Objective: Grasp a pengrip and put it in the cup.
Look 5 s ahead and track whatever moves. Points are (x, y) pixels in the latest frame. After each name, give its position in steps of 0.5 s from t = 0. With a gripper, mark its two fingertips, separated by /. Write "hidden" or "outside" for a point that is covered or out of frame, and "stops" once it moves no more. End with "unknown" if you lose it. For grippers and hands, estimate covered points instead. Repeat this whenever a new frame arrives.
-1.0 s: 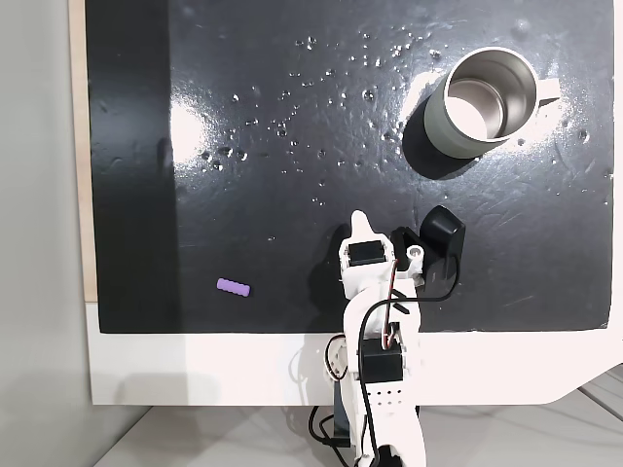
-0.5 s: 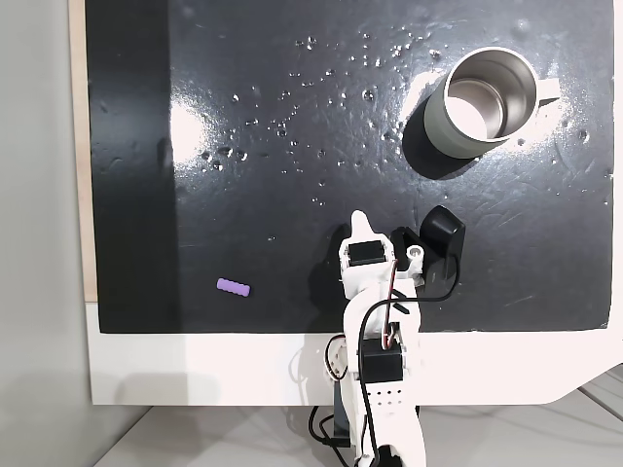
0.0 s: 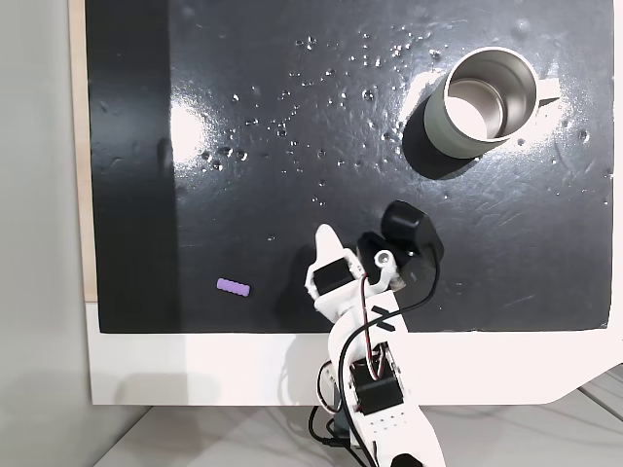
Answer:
gripper: (330, 225)/(330, 225) (300, 247)/(300, 247) (275, 239)/(275, 239) (253, 267)/(245, 273) (239, 269)/(218, 294) (228, 281)/(207, 314) (234, 279)/(213, 311) (241, 278)/(221, 308) (235, 275)/(230, 283) (236, 276)/(235, 277) (253, 256)/(252, 257)

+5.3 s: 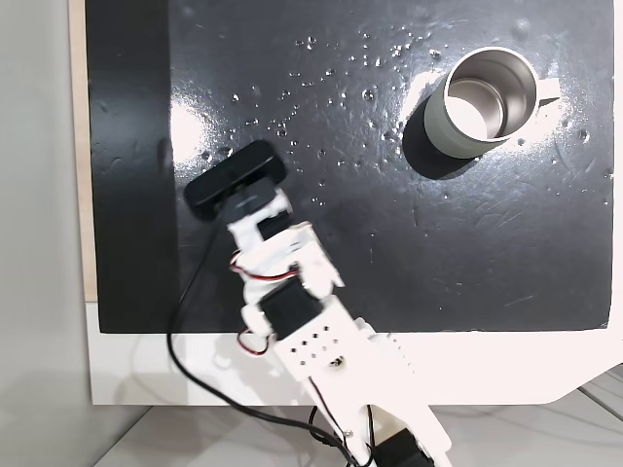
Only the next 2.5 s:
gripper: (291, 226)/(290, 227) (377, 156)/(376, 156) (473, 123)/(471, 122) (508, 68)/(507, 67) (516, 68)/(475, 42) (514, 74)/(471, 47)

